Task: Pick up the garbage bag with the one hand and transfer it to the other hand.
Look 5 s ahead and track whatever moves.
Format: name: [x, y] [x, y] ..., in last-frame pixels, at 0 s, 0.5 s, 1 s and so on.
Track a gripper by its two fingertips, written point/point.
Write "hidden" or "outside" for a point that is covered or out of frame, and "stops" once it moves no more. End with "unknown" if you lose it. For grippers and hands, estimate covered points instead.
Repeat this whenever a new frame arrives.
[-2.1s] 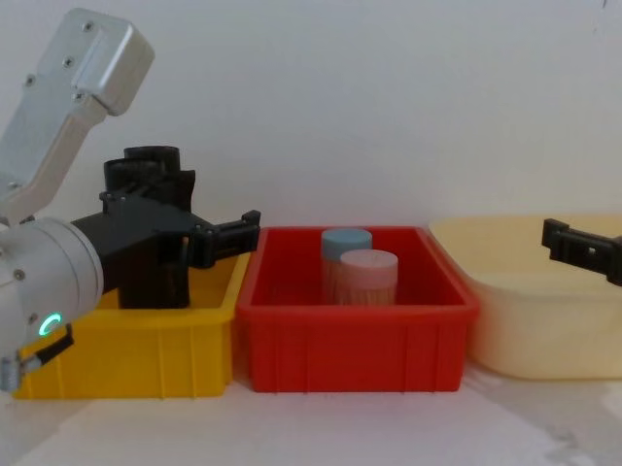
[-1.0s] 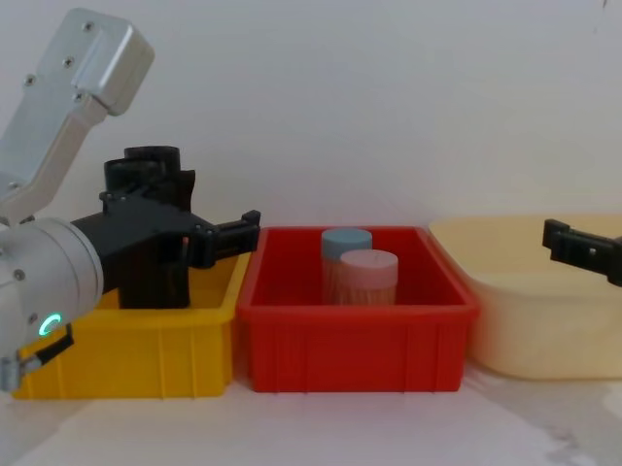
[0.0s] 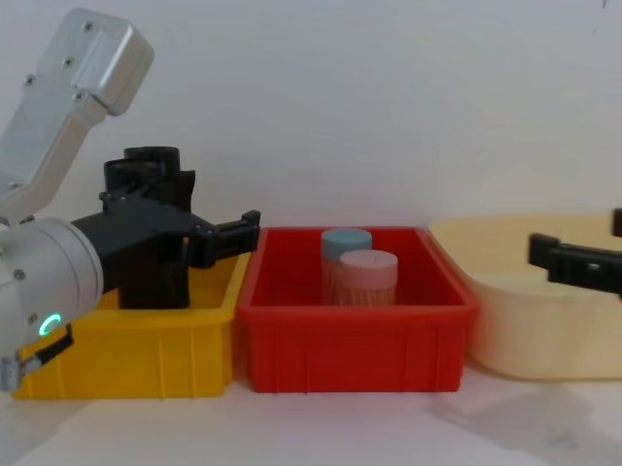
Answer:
pink-lidded toothpick jar: [368, 301] [368, 301] [368, 301] [368, 301] [368, 301] [368, 301] [368, 299] [368, 294] [402, 206] [464, 210] [525, 215]
robot's right gripper: [535, 247]/[615, 217] [448, 247]/[519, 210] [412, 266]/[476, 228] [381, 271]/[436, 229] [362, 276]/[413, 235] [350, 291]/[398, 248] [345, 294]/[382, 259] [347, 286]/[380, 255] [377, 198]/[412, 167] [464, 111]/[504, 81] [544, 150]/[584, 121]

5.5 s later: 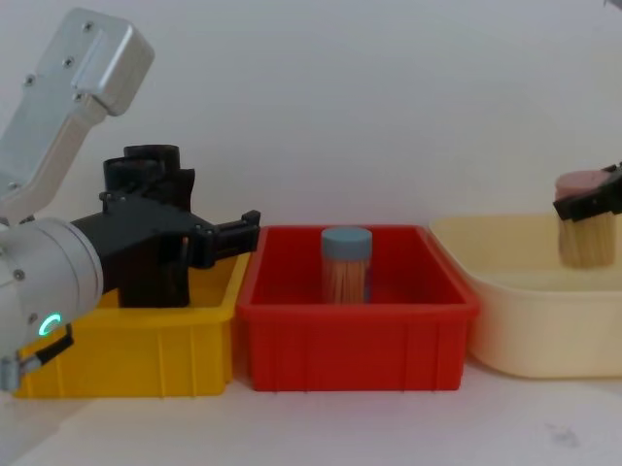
pink-lidded toothpick jar: [586, 219] [596, 253] [606, 287] stops
black garbage bag roll: [143, 254] [143, 254] [143, 254] [143, 254] [143, 254] [143, 254] [143, 254] [147, 254] [154, 252] [160, 244] [166, 192]
robot's left gripper: [177, 183]/[259, 214] [177, 183]/[259, 214] [194, 179]/[275, 210] [214, 187]/[295, 218] [155, 193]/[239, 220] [94, 194]/[179, 220] [93, 197]/[172, 220] [120, 202]/[192, 222] [151, 210]/[207, 226] [168, 214]/[200, 223] [177, 167]/[204, 174]
robot's right gripper: [560, 208]/[597, 179] [552, 227]/[605, 185] [552, 230]/[604, 189] stops

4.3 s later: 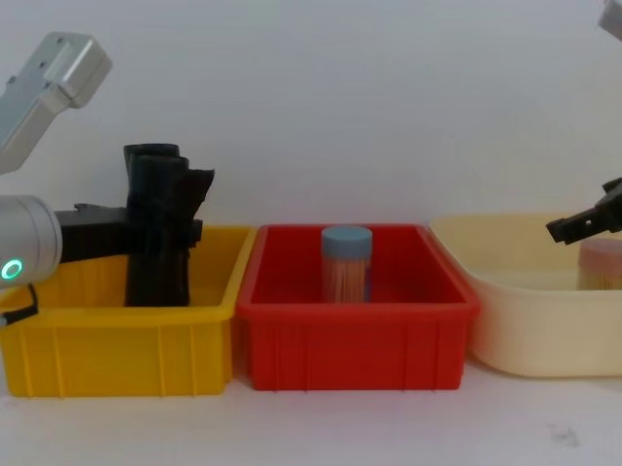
black garbage bag roll: [158, 251] [163, 233] [183, 144] [253, 106] [332, 93] [384, 99] [399, 102] [404, 102] stops
robot's left gripper: [164, 213]/[202, 224] [173, 199]/[201, 206] [182, 96]/[210, 102] [239, 49]/[266, 53] [346, 56]/[372, 60] [398, 64]/[423, 68] [414, 66]/[439, 71] [419, 67]/[444, 72] stops
robot's right gripper: [552, 232]/[604, 191] [552, 232]/[604, 191] [552, 232]/[604, 191] [552, 232]/[604, 191] [552, 232]/[604, 191] [552, 232]/[604, 191] [527, 211]/[578, 173] [467, 203]/[513, 172] [426, 206]/[469, 182] [407, 190]/[449, 169] [377, 170]/[417, 151]

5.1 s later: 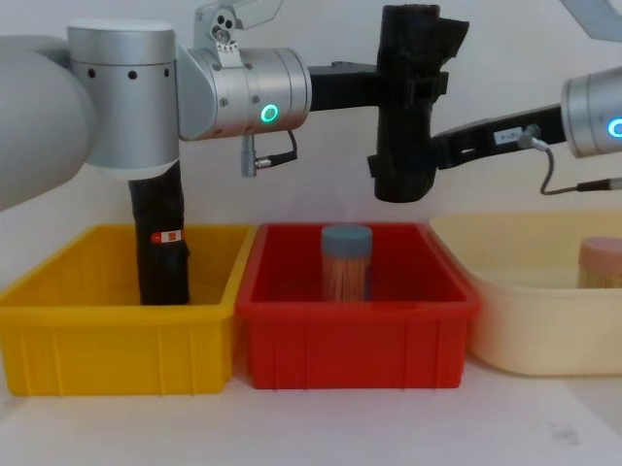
black garbage bag roll: [408, 103] [406, 103] [403, 102] [428, 111] [460, 123] [492, 135] [544, 205] [540, 259] [533, 277] stops
robot's left gripper: [420, 67]/[446, 72] [420, 67]/[446, 72] [420, 67]/[446, 72] [415, 66]/[455, 73] [402, 64]/[466, 76] stops
robot's right gripper: [371, 169]/[411, 150] [345, 168]/[382, 150] [342, 166]/[367, 154] [355, 170]/[377, 159] [385, 184]/[408, 173] [442, 193]/[467, 181] [510, 209]/[538, 191] [534, 231]/[581, 196] [544, 236]/[591, 199] [547, 236]/[594, 200] [540, 247]/[588, 213]

